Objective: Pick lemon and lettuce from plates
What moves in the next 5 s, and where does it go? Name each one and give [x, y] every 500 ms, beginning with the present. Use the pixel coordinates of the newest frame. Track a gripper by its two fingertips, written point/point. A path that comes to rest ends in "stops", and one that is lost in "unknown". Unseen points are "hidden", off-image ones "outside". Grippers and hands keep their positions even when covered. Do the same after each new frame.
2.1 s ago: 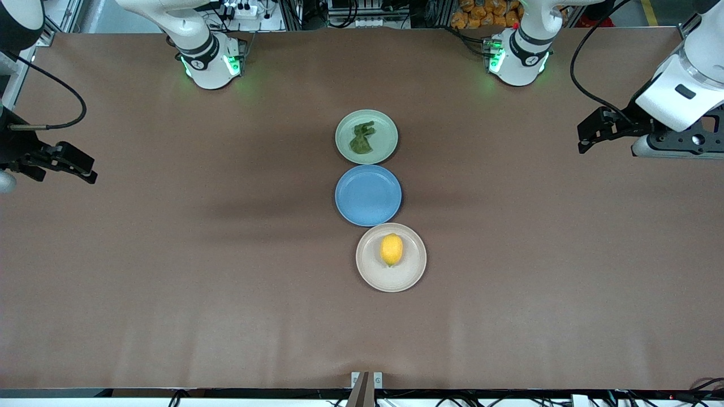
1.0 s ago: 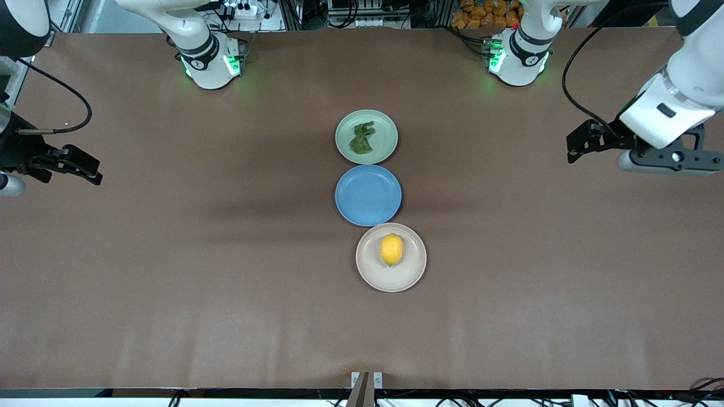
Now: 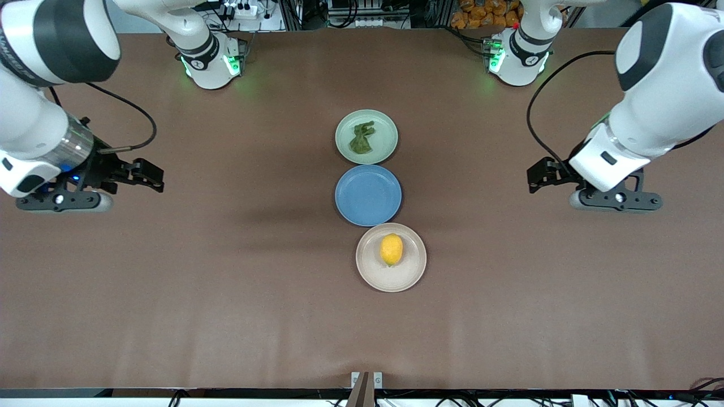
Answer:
yellow lemon: [391, 250] [391, 250] [391, 250] [391, 250] [391, 250] [391, 250] [391, 250] [391, 250] [391, 250] [391, 250] [429, 240]
robot's left gripper: [532, 190]/[575, 193] [447, 211]/[485, 209] [410, 233]/[443, 226] [393, 231]/[425, 226] [381, 229]/[412, 229] [381, 235]/[412, 237] [381, 240]/[411, 242] [381, 247]/[411, 247] [381, 249]/[405, 248] [383, 250]/[403, 249] [407, 245]/[429, 241]
robot's right gripper: [117, 190]/[160, 188] [160, 191]/[201, 191] [232, 178]/[271, 178] [299, 148]/[336, 145] [346, 129]/[378, 126] [356, 134]/[386, 130] [353, 138]/[381, 135] [349, 141]/[377, 137] [350, 143]/[377, 139] [355, 144]/[371, 142] [360, 140]/[361, 140]

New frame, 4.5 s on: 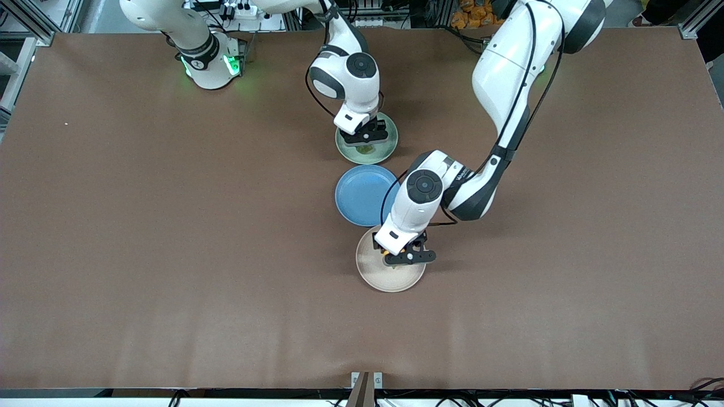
yellow lemon: [391, 250] [430, 240] [469, 229] [506, 225] [541, 227] [542, 230] [540, 229] stops
green lettuce leaf: [362, 138] [363, 137] [364, 137] [364, 137] hidden hidden hidden hidden [209, 206] [177, 219] [164, 229]
robot's left gripper: [383, 250]/[404, 249] [408, 245]/[430, 241] [454, 226]/[475, 223] [497, 220]/[519, 218] [532, 222]/[554, 221] [534, 225]/[555, 225] [529, 225]/[559, 226] [536, 228]/[569, 229] [537, 202]/[571, 199] [534, 184]/[570, 180] [549, 180]/[591, 178]
robot's right gripper: [355, 144]/[371, 142] [360, 139]/[361, 139] [362, 140]/[363, 140] [360, 144]/[361, 144] [357, 149]/[358, 149] [345, 153]/[346, 153] [316, 177]/[317, 177] [264, 199]/[264, 199] [213, 215]/[214, 215] [178, 230]/[179, 230] [165, 241]/[166, 241]

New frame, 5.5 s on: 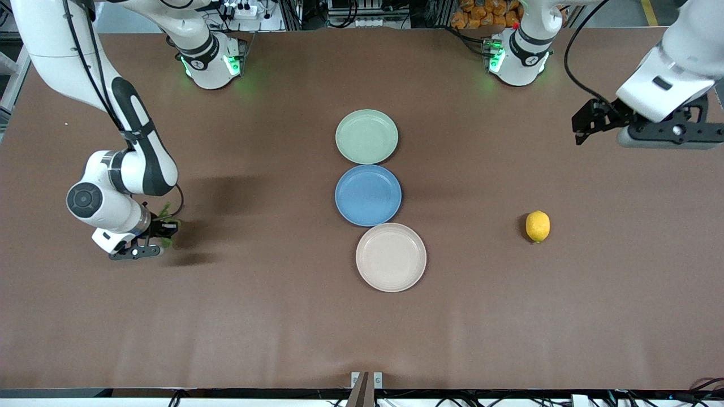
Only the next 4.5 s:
green lettuce leaf: [165, 225] [169, 216] [178, 214] stops
robot's right gripper: [167, 236]/[167, 235] [169, 222]/[169, 222] [171, 220]/[180, 219] [148, 225]/[178, 221] [108, 219]/[142, 216] [67, 203]/[107, 201] [21, 185]/[68, 183] [8, 156]/[59, 153] [12, 154]/[60, 151] [21, 157]/[67, 156]

